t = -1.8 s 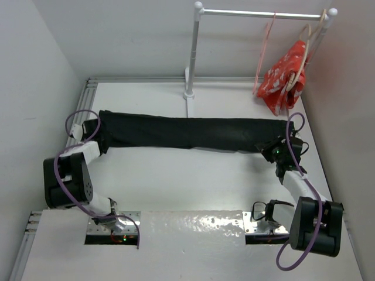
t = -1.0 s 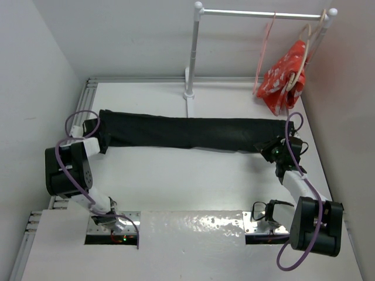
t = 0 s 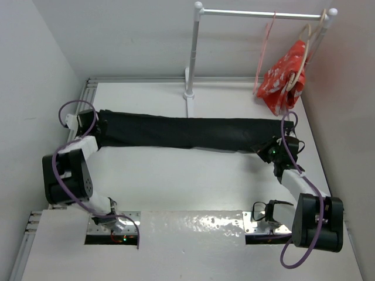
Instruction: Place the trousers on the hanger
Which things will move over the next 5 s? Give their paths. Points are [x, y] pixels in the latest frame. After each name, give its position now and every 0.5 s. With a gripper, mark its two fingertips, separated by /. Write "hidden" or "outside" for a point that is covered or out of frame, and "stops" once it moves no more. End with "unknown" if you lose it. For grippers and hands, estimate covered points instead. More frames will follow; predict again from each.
black trousers: [195, 132] [195, 133] [195, 133] [195, 133] [195, 133] [196, 132] [197, 134] [200, 134] [205, 103] [188, 149] [187, 150]
robot's left gripper: [103, 127]/[103, 124] [104, 146]/[106, 140] [101, 151]/[105, 140] [105, 147]/[107, 138] [106, 145]/[107, 143] [106, 142]/[107, 141] [97, 129]/[97, 128] [83, 119]/[84, 117] [80, 95]/[81, 93] [91, 158]/[91, 157] [87, 137]/[90, 131]
robot's right gripper: [253, 147]/[253, 147] [252, 147]/[252, 147] [252, 147]/[252, 147] [252, 147]/[252, 147] [276, 148]/[282, 160] [284, 146]/[283, 155] [289, 140]/[289, 141] [295, 129]/[296, 131] [307, 99]/[307, 101] [280, 168]/[280, 169] [287, 162]/[290, 180]

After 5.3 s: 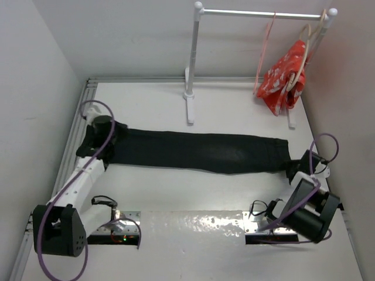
black trousers: [187, 150] [186, 153] [194, 153] [197, 148] [188, 144] [179, 146] [165, 150] [163, 154] stops
robot's left gripper: [127, 126]/[127, 125] [180, 159]/[181, 158] [200, 170]/[202, 170] [213, 175]/[214, 175] [188, 153]/[190, 153] [135, 146]/[136, 146] [113, 142]/[114, 142] [107, 145]/[108, 145] [126, 140]/[129, 139] [124, 150]/[133, 143] [125, 151]/[132, 145]
robot's right gripper: [286, 163]/[287, 166] [297, 143]/[297, 144] [299, 118]/[300, 119] [280, 94]/[281, 95] [221, 67]/[223, 67] [176, 86]/[177, 86] [142, 92]/[143, 92] [114, 150]/[125, 147] [152, 138]/[152, 138] [193, 169]/[198, 167] [182, 166]/[190, 162]

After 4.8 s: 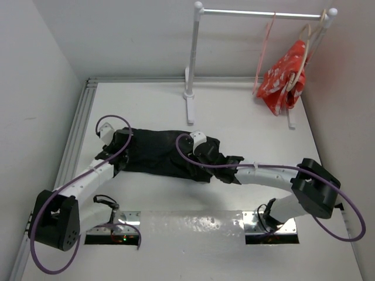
pink wire hanger: [264, 55] [264, 55] [264, 55] [264, 55] [264, 55] [264, 55] [264, 55] [264, 55] [264, 55] [264, 55] [271, 49]
robot's left gripper: [124, 152]/[132, 145] [127, 152]/[128, 151] [124, 149]/[125, 148] [121, 156]/[122, 155] [112, 143]/[114, 141] [157, 151]/[158, 151] [162, 148]/[163, 148] [183, 145]/[184, 146] [185, 150]/[187, 151] stops
robot's right gripper: [188, 166]/[195, 161] [174, 167]/[182, 162] [175, 165]/[175, 165] [183, 175]/[183, 175] [191, 171]/[192, 170] [211, 170]/[211, 170] [215, 157]/[215, 157] [244, 74]/[249, 75] [259, 73]/[267, 75] [260, 75]/[260, 75] [267, 66]/[267, 66]

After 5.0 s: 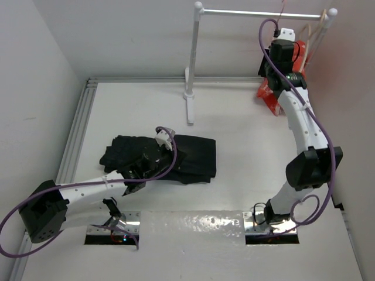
pink wire hanger: [271, 49] [265, 75] [251, 108] [238, 130] [236, 135] [235, 135] [236, 135] [230, 141] [222, 148] [220, 150] [217, 151]
robot's left gripper: [187, 153]/[188, 153] [187, 153]/[189, 154] [192, 151]/[196, 153] [228, 123]/[234, 124] [230, 118]/[237, 120] [236, 114]/[242, 116] [241, 111]/[243, 111] [227, 120]/[229, 121] [216, 134]/[218, 134] [210, 137]/[212, 137] [208, 137]/[210, 137]
robot's right gripper: [267, 66]/[267, 66] [262, 97]/[262, 97] [250, 131]/[250, 131] [240, 148]/[240, 148] [237, 152]/[237, 152] [237, 152]/[237, 152] [238, 151]/[238, 151] [233, 150]/[248, 150] [231, 156]/[231, 156] [220, 157]/[223, 158] [211, 158]/[216, 160]

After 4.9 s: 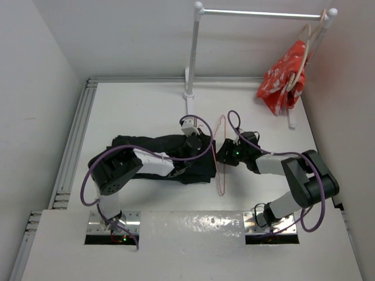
black trousers: [161, 158] [161, 158] [175, 156] [193, 154] [202, 153] [203, 153] [207, 150] [208, 147] [209, 145] [209, 143] [210, 141]
pink wire hanger: [218, 151] [216, 152] [205, 152] [198, 155] [198, 155] [200, 151] [205, 143] [211, 134] [213, 127] [214, 121] [214, 115]
robot's left gripper: [209, 137]/[210, 137] [205, 139]/[207, 139] [195, 140]/[196, 140] [185, 142]/[187, 142] [193, 138]/[195, 138] [197, 133]/[199, 133] [203, 126]/[205, 126] [209, 115]/[211, 115] [211, 108]/[212, 108] [215, 98]/[217, 98] [206, 78]/[222, 81]
robot's right gripper: [213, 158]/[218, 160] [211, 159]/[211, 159] [225, 149]/[225, 149] [243, 149]/[243, 149] [253, 151]/[253, 151] [253, 154]/[253, 154] [250, 144]/[259, 150] [211, 140]/[214, 139] [202, 145]/[204, 145] [205, 138]/[205, 138] [205, 133]/[205, 133]

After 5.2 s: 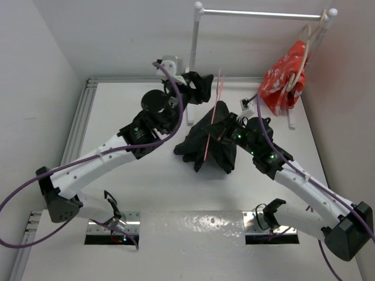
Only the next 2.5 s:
black trousers: [210, 140] [221, 111] [240, 97] [251, 89] [254, 90] [251, 82]
pink wire hanger: [214, 112] [227, 72] [248, 57] [261, 51] [262, 55] [256, 52]
robot's left gripper: [195, 72]/[212, 74] [174, 105]/[189, 106] [175, 130]/[186, 131] [171, 142]/[182, 144] [173, 142]/[184, 144] [173, 144]/[185, 146]
robot's right gripper: [205, 126]/[205, 126] [222, 82]/[222, 82] [243, 66]/[243, 66] [257, 58]/[257, 58] [256, 66]/[257, 67] [264, 67]/[278, 78]

